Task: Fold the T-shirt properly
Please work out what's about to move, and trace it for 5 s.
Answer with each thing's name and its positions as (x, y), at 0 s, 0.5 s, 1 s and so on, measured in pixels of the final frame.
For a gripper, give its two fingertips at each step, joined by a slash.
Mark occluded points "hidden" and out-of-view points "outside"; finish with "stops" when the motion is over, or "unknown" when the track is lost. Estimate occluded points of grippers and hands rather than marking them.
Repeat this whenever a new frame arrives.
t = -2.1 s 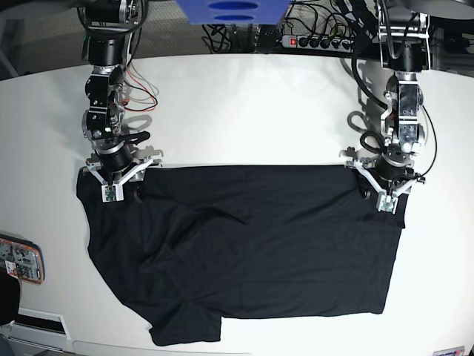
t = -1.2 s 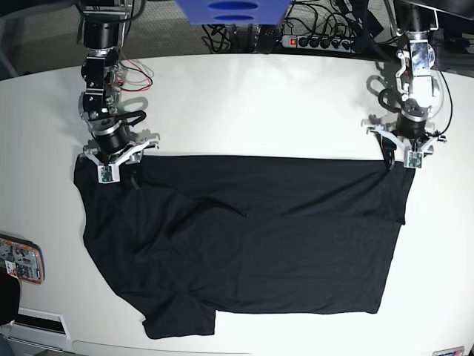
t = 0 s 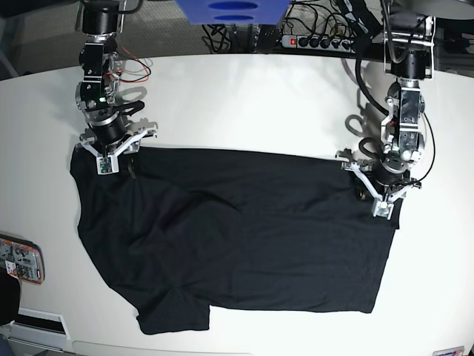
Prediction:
black T-shirt: (232, 234) (232, 233) (233, 230) (238, 222) (241, 209) (241, 203) (241, 200) (241, 200) (241, 200) (241, 199) (241, 191)
robot's left gripper: (377, 196)/(360, 193) (375, 182)/(359, 180) (378, 165)/(362, 163) (382, 149)/(365, 147) (386, 129)/(369, 127) (386, 121)/(369, 119) (386, 119)/(369, 117) (386, 119)/(369, 117) (385, 119)/(369, 117) (383, 118)/(366, 116) (382, 103)/(364, 101)
robot's right gripper: (132, 155)/(119, 156) (132, 155)/(119, 156) (131, 145)/(118, 147) (130, 138)/(117, 140) (130, 122)/(117, 124) (129, 109)/(115, 112) (124, 102)/(110, 106) (122, 125)/(108, 128) (118, 130)/(103, 133) (126, 154)/(111, 157) (132, 128)/(118, 131)

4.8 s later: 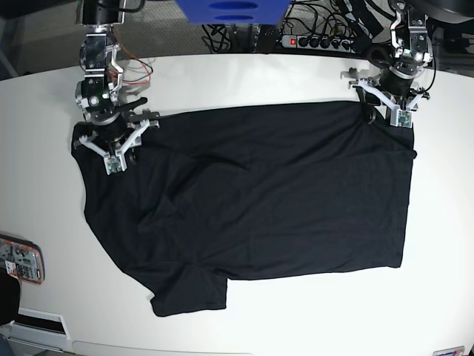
black T-shirt: (241, 198) (240, 180) (243, 164) (242, 157) (244, 151) (243, 149) (243, 149) (243, 151) stops
robot's left gripper: (383, 116)/(366, 115) (379, 91)/(361, 88) (392, 80)/(375, 78) (396, 80)/(379, 77) (412, 66)/(394, 62) (435, 74)/(418, 71) (429, 106)/(411, 104) (421, 110)/(404, 108) (430, 124)/(413, 121) (435, 141)/(418, 137) (422, 142)/(404, 138)
robot's right gripper: (130, 147)/(117, 149) (132, 115)/(119, 118) (132, 100)/(119, 103) (126, 92)/(112, 95) (125, 89)/(111, 93) (123, 88)/(109, 92) (123, 87)/(109, 91) (123, 87)/(109, 91) (124, 87)/(110, 91) (126, 87)/(112, 91) (119, 102)/(104, 106)

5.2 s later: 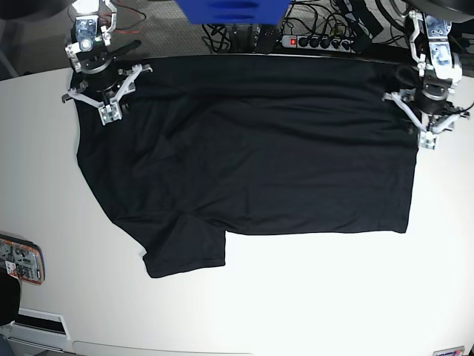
robot's left gripper: (431, 144)/(413, 140) (419, 172)/(402, 169) (414, 172)/(397, 169) (409, 182)/(393, 179) (411, 197)/(394, 193) (422, 236)/(388, 222) (422, 242)/(395, 238) (411, 226)/(384, 224) (396, 225)/(396, 225) (392, 220)/(391, 220) (393, 220)/(392, 219)
robot's right gripper: (118, 105)/(103, 109) (113, 177)/(98, 180) (124, 149)/(110, 151) (123, 162)/(109, 165) (109, 191)/(94, 194) (149, 165)/(135, 172) (169, 161)/(155, 170) (167, 158)/(153, 166) (168, 155)/(153, 164) (143, 221)/(127, 228) (153, 226)/(140, 233)

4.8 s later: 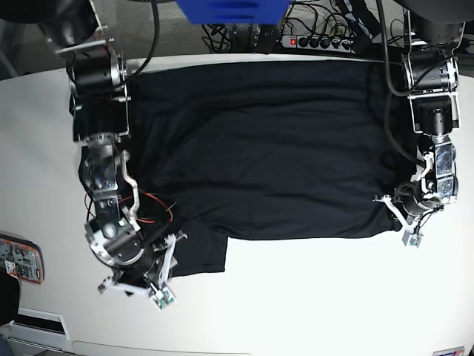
black T-shirt: (241, 159) (241, 159) (241, 159) (241, 160) (241, 160) (243, 161) (249, 159) (256, 156) (251, 149) (246, 142) (243, 137)
robot's left gripper: (392, 220)/(392, 220) (393, 219)/(392, 219) (393, 220)/(392, 219) (393, 218)/(392, 217) (392, 217)/(392, 217) (397, 214)/(396, 214) (417, 218)/(417, 218) (421, 220)/(420, 220) (416, 187)/(415, 187) (401, 156)/(400, 156) (421, 152)/(420, 152)
robot's right gripper: (153, 265)/(138, 273) (152, 231)/(139, 238) (160, 260)/(139, 268) (157, 238)/(136, 240) (162, 239)/(159, 240) (156, 247)/(156, 247) (145, 251)/(144, 252) (136, 235)/(135, 235) (121, 226)/(121, 226) (117, 195)/(117, 195) (113, 196)/(112, 196)

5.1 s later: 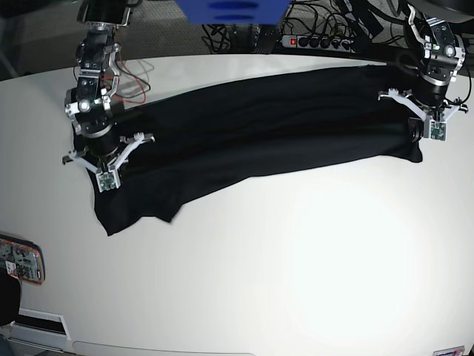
black T-shirt: (243, 136) (241, 133) (241, 131) (246, 128) (248, 127) (248, 127) (249, 127) (253, 135) (258, 149) (259, 155) (260, 157)
robot's left gripper: (419, 147)/(418, 147) (418, 133)/(417, 132) (412, 115)/(411, 115) (426, 107)/(425, 107) (430, 104)/(420, 104) (436, 104)/(417, 102) (413, 138)/(393, 136) (387, 128)/(370, 127) (405, 160)/(389, 159) (415, 176)/(398, 174) (438, 193)/(409, 186)
robot's right gripper: (113, 176)/(112, 176) (114, 167)/(113, 167) (126, 143)/(125, 144) (115, 142)/(101, 143) (112, 149)/(97, 149) (111, 152)/(95, 153) (133, 163)/(117, 165) (145, 167)/(131, 169) (156, 182)/(143, 183) (144, 188)/(130, 189) (145, 164)/(129, 167)

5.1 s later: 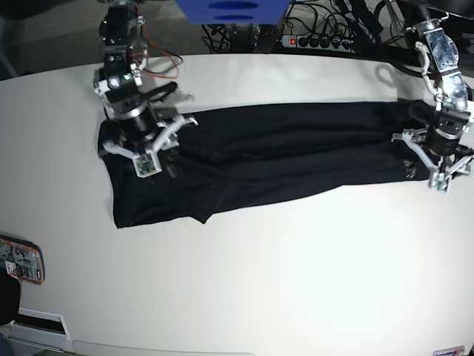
black T-shirt: (260, 157) (260, 157) (260, 157) (260, 157) (267, 157) (292, 157) (279, 158) (266, 159) stops
robot's left gripper: (442, 188)/(414, 182) (458, 158)/(437, 160) (455, 136)/(436, 138) (433, 149)/(415, 151) (417, 155)/(416, 155) (457, 167)/(455, 167) (400, 184)/(398, 184) (367, 181)/(364, 181) (334, 178)/(318, 173) (327, 183)/(309, 176) (397, 192)/(377, 188)
robot's right gripper: (164, 167)/(148, 172) (222, 154)/(206, 162) (224, 157)/(207, 165) (219, 158)/(203, 166) (219, 158)/(203, 166) (219, 153)/(203, 161) (219, 151)/(203, 159) (220, 151)/(204, 159) (220, 151)/(203, 158) (207, 156)/(191, 164) (144, 175)/(123, 178)

